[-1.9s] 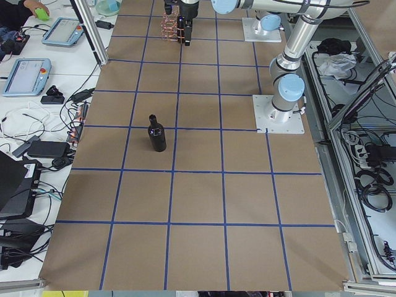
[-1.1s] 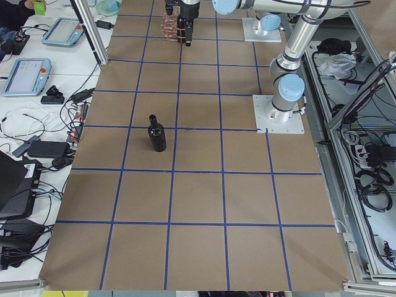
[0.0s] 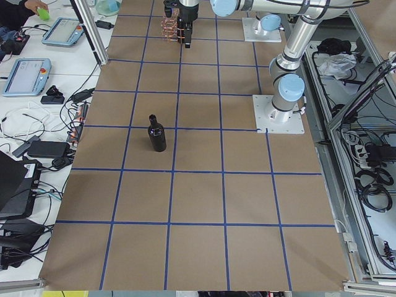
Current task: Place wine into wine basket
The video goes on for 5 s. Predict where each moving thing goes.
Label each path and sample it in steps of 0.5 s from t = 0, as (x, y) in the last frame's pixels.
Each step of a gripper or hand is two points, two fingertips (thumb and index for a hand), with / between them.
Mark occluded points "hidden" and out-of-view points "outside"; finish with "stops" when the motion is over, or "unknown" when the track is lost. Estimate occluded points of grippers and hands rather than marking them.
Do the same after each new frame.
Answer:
human hand: (38, 14)/(48, 11) (37, 15)/(49, 11) (36, 16)/(50, 11) (35, 16)/(49, 10) (34, 11)/(46, 8) (33, 7)/(45, 3) (26, 4)/(36, 1) (27, 6)/(33, 4) outside outside outside
robot's left gripper: (188, 48)/(188, 35) (183, 54)/(184, 41) (173, 73)/(176, 58) (157, 99)/(161, 83) (142, 116)/(147, 100) (140, 126)/(144, 110) (145, 129)/(149, 113) (150, 130)/(154, 114) (153, 130)/(156, 114) (156, 126)/(157, 120) (155, 122)/(157, 116)

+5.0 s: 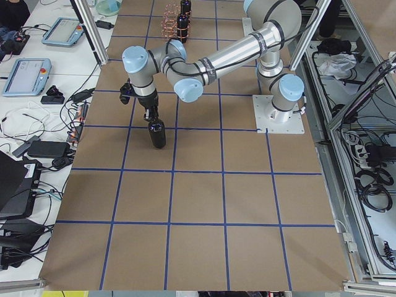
dark wine bottle: (157, 131) (159, 114) (161, 97) (169, 81) (181, 66) (190, 63) (198, 63) (206, 62) (209, 62) stops
robot's left gripper: (155, 122)/(157, 117) (154, 103)/(155, 98) (160, 85)/(161, 80) (167, 69)/(167, 64) (182, 54)/(182, 49) (197, 46)/(198, 42) (206, 50)/(206, 46) (208, 53)/(209, 49) (208, 53)/(208, 46) (201, 45)/(201, 33) (183, 49)/(181, 35)

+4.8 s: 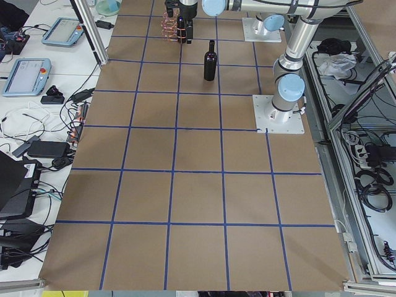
dark wine bottle: (210, 62) (210, 62) (210, 62) (210, 62) (210, 62) (210, 62) (210, 62) (210, 61) (208, 43) (206, 26) (204, 9)
robot's left gripper: (189, 44)/(187, 31) (175, 65)/(172, 51) (170, 81)/(168, 66) (170, 87)/(168, 72) (170, 89)/(168, 74) (170, 90)/(168, 75) (170, 91)/(169, 76) (170, 92)/(168, 77) (169, 92)/(167, 77) (168, 92)/(167, 78) (169, 95)/(167, 81)
robot's right gripper: outside (202, 10)/(205, 1) (204, 34)/(207, 25) (206, 46)/(209, 36) (208, 50)/(211, 40) (209, 51)/(211, 41) (210, 51)/(212, 42) (212, 52)/(213, 46) (212, 50)/(213, 46) (209, 30)/(210, 27) outside

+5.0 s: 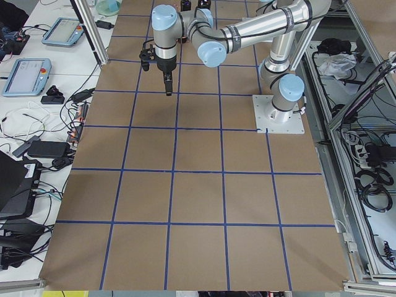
robot's left gripper: (169, 95)/(167, 80) (170, 96)/(168, 81) (167, 80)/(166, 66) (172, 50)/(176, 38) (181, 47)/(185, 34) (185, 50)/(188, 37) (188, 54)/(191, 41) (188, 55)/(191, 42) stops

